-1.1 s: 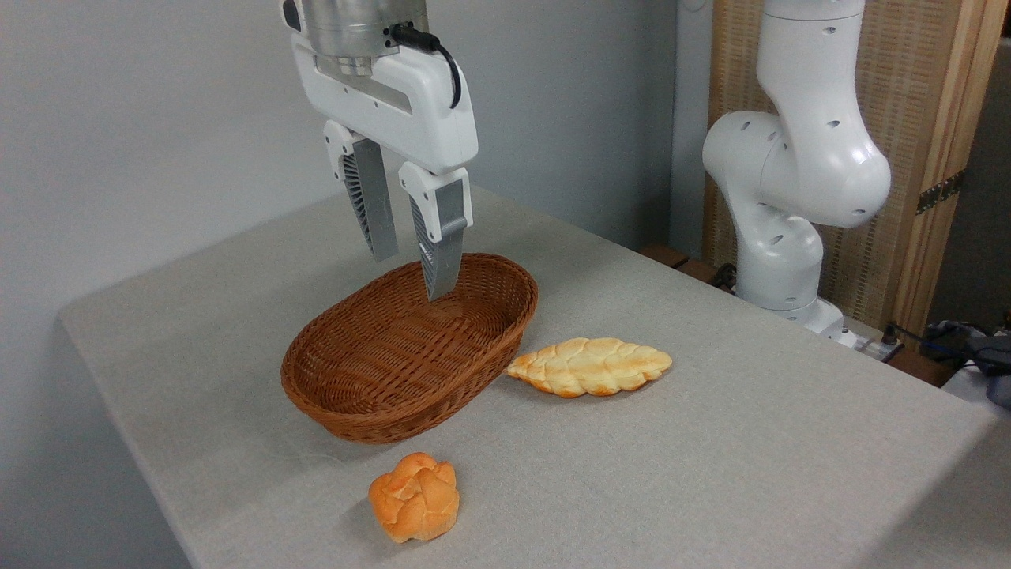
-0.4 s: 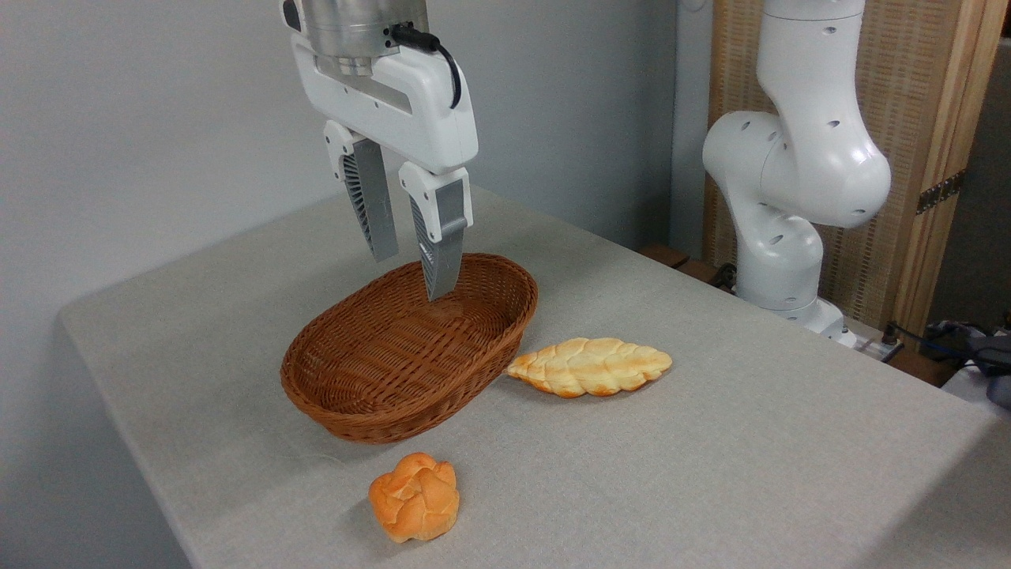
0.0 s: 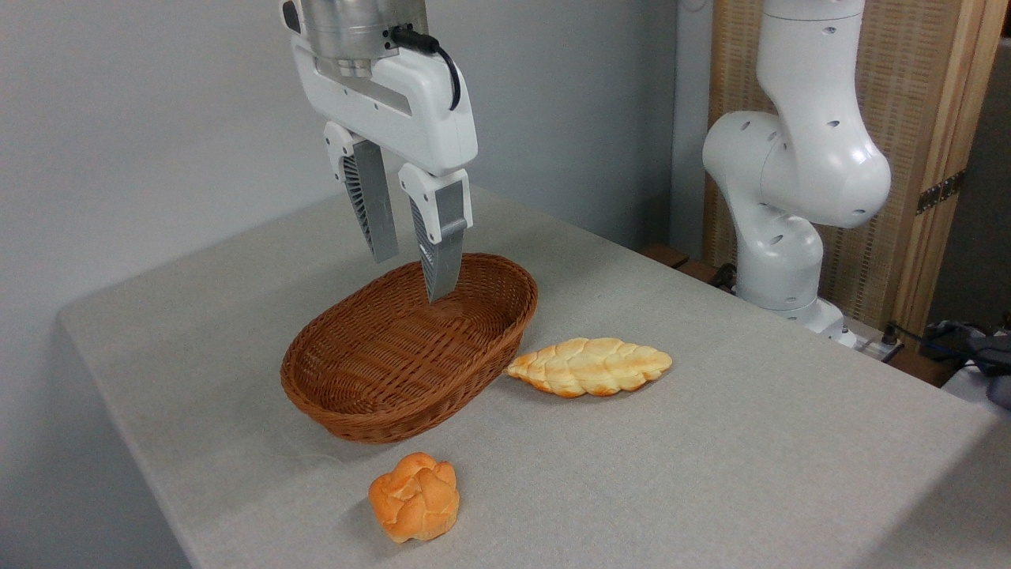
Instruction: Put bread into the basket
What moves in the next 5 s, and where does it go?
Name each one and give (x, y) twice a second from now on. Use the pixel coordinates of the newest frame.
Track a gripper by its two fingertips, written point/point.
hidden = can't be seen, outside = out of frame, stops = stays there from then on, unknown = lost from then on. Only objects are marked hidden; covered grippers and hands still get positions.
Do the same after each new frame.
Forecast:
robot gripper: (441, 297)/(385, 259) (477, 291)/(427, 253) (548, 303)/(529, 258) (569, 338)/(559, 289) (590, 372)/(588, 319) (588, 385)/(591, 331) (581, 391)/(586, 339) (578, 392)/(584, 344) (577, 387)/(581, 346) stops

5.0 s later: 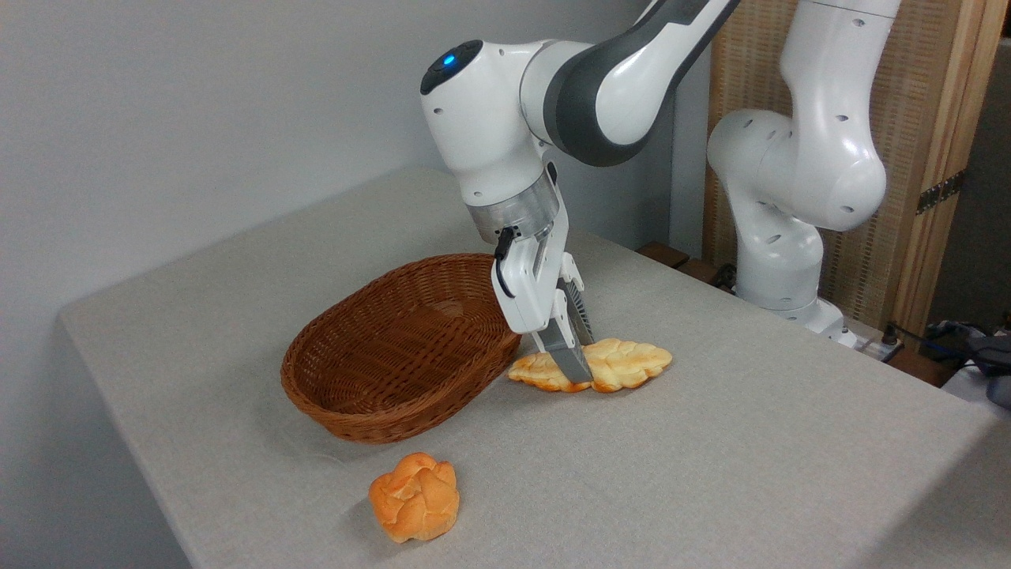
long braided bread: (591, 365) (591, 340) (541, 316) (458, 302) (404, 306) (397, 311) (397, 319) (397, 342) stops
robot gripper: (580, 381)/(583, 354) (581, 357)/(584, 329) (539, 331)/(531, 307) (465, 314)/(447, 294) (416, 317)/(395, 297) (412, 327)/(388, 300) (408, 327)/(377, 289) (398, 323)/(359, 277) (409, 302)/(364, 260) (425, 277)/(374, 240) (432, 282)/(379, 247)

